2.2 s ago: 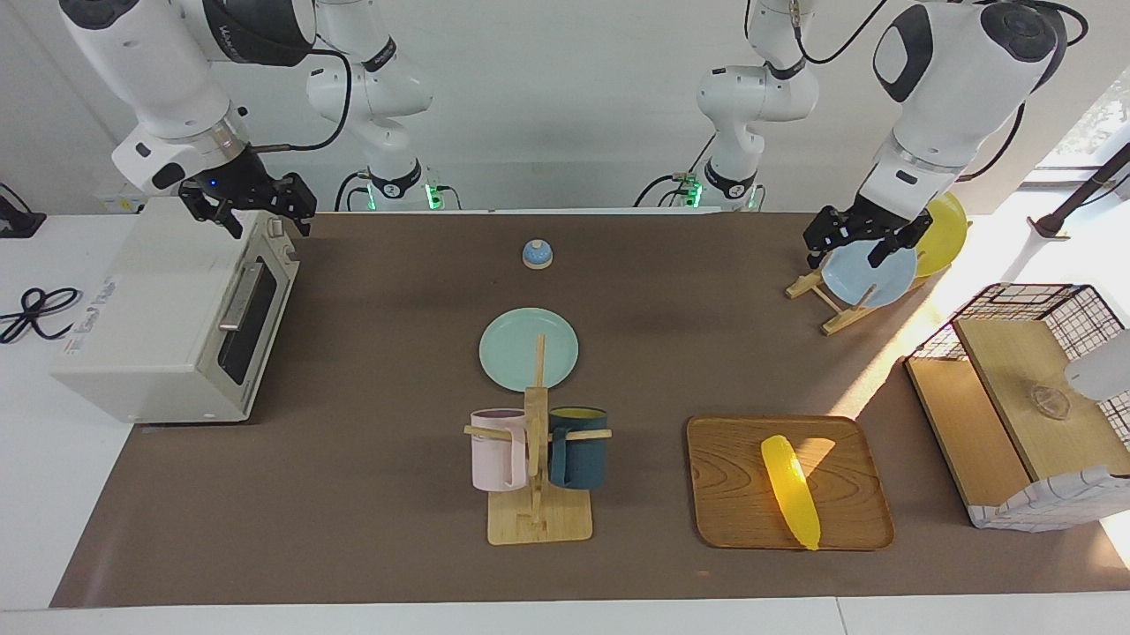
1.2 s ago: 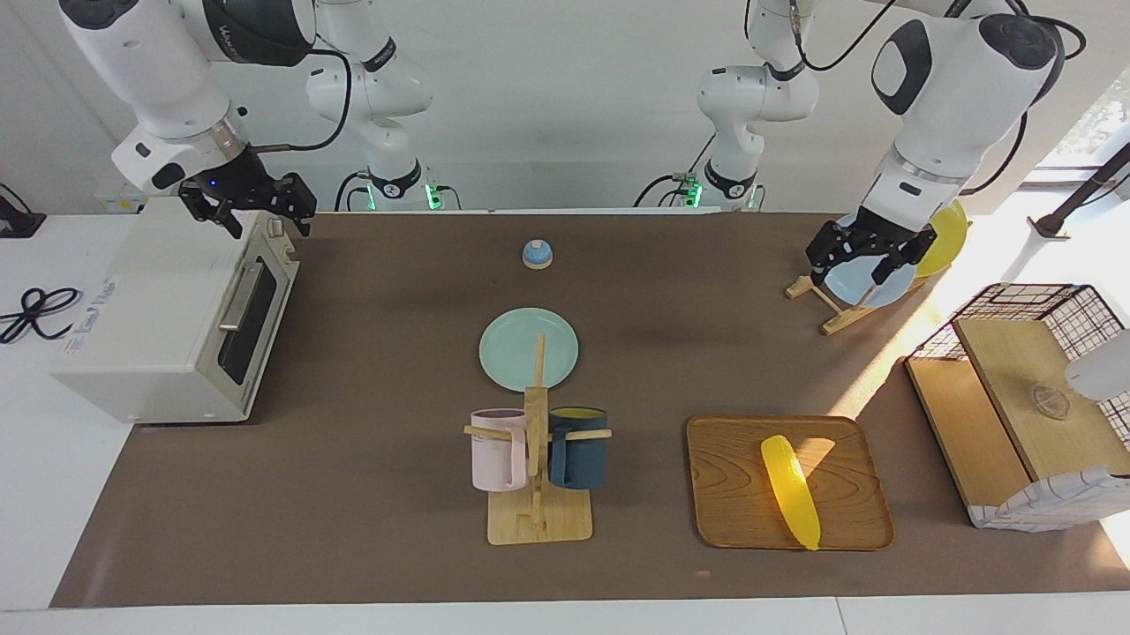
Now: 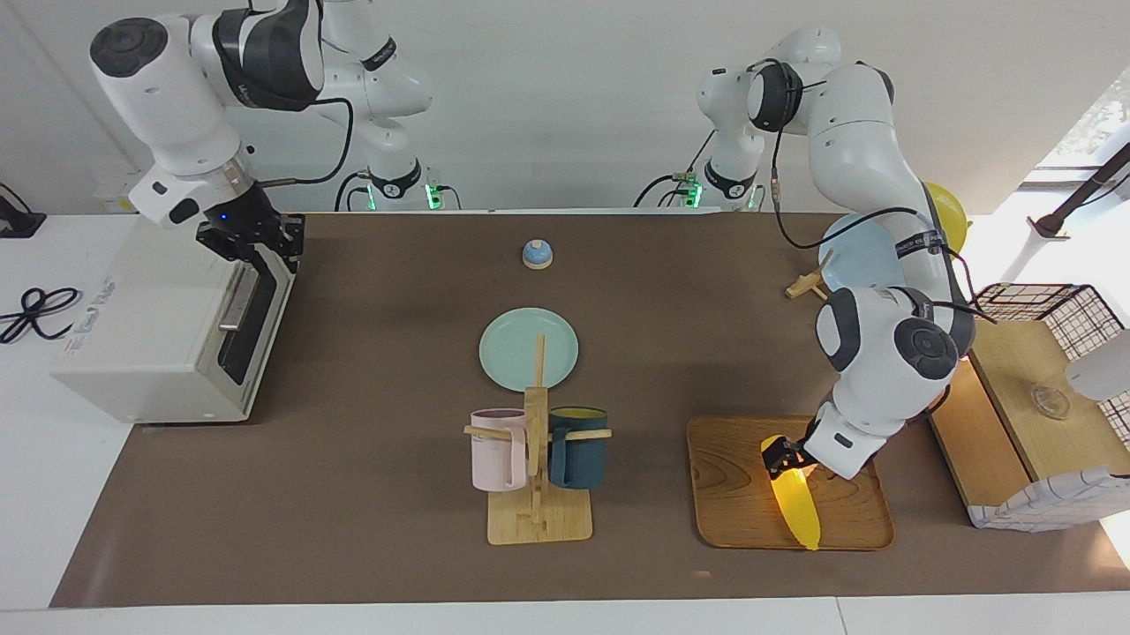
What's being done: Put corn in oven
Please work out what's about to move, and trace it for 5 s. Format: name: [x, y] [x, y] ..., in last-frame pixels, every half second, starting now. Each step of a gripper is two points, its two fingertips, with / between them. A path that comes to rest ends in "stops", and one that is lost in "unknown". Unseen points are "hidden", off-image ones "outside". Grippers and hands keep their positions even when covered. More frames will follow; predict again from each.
yellow corn cob: [791, 490] [791, 490] [791, 490] [781, 442] [688, 384] [580, 329] [530, 354] stops
oven door with glass window: [256, 319] [256, 319] [256, 319] [256, 319] [263, 318] [271, 318] [302, 341] stops
robot's left gripper: [776, 479]/[828, 477] [772, 484]/[823, 485] [778, 491]/[809, 492] [772, 452]/[803, 453] [652, 344]/[682, 343] [538, 325]/[566, 326] [514, 347]/[541, 348] [512, 347]/[558, 350] [610, 337]/[659, 335] [779, 317]/[834, 316] [799, 243]/[856, 242]
robot's right gripper: [265, 274]/[276, 273] [235, 277]/[236, 277] [244, 280]/[245, 280] [242, 282]/[243, 282] [261, 286]/[262, 286] [318, 307]/[318, 307] [355, 339]/[356, 339] [362, 349]/[362, 349] [386, 357]/[409, 355] [535, 345]/[553, 345] [566, 360]/[583, 361]

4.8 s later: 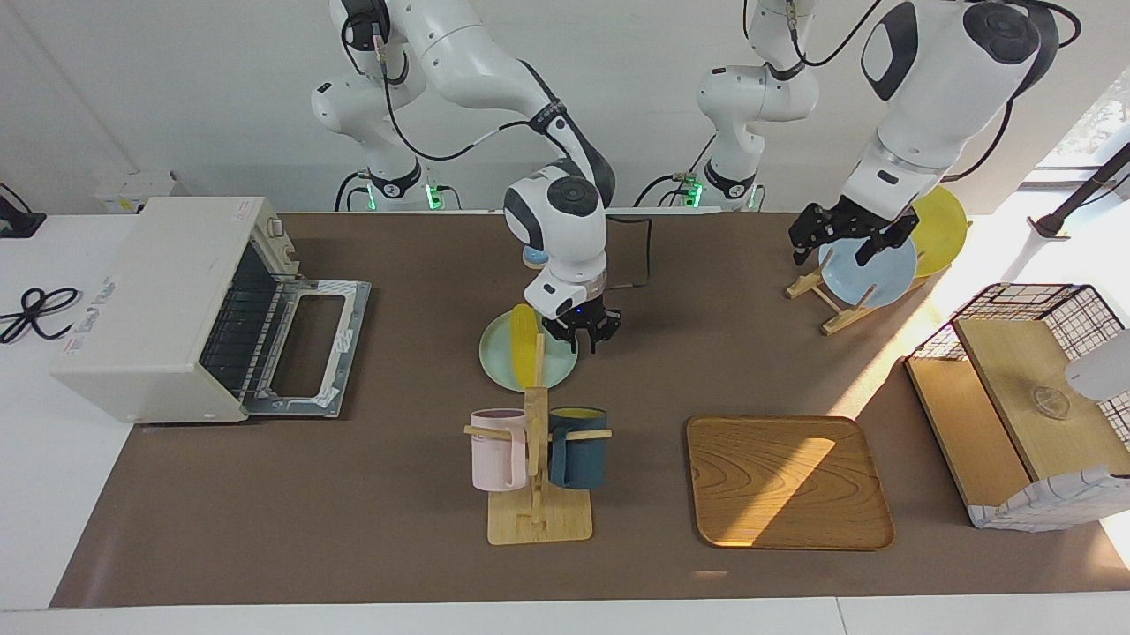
yellow corn cob: [526, 347] [523, 349] [472, 355] [317, 334] [232, 326] [230, 326] [244, 323] stops
pale green plate: [528, 347] [523, 351] [481, 355] [332, 335] [251, 326] [238, 326] stops
robot's right gripper: [572, 357]/[589, 358] [569, 360]/[572, 361] [519, 350]/[521, 350] [386, 333]/[387, 333] [300, 315]/[302, 315] [284, 324]/[286, 324] [270, 324]/[297, 323] [294, 342]/[348, 340] [337, 366]/[376, 366] [360, 366]/[362, 366] [367, 364]/[367, 364]

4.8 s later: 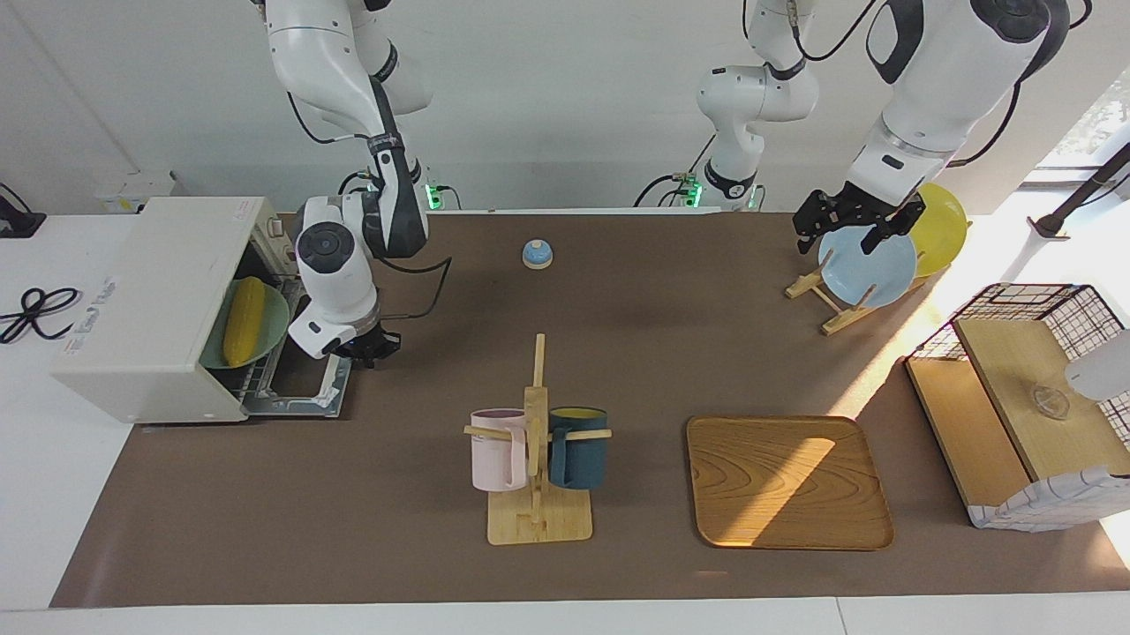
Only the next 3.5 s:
oven door with glass window: [307, 347] [306, 345] [292, 334] [262, 322] stops
robot's right gripper: [369, 365]/[370, 365] [358, 358]/[358, 358] [333, 334]/[334, 334] [247, 301]/[248, 301] [225, 282]/[241, 281] [199, 230]/[264, 223] stops

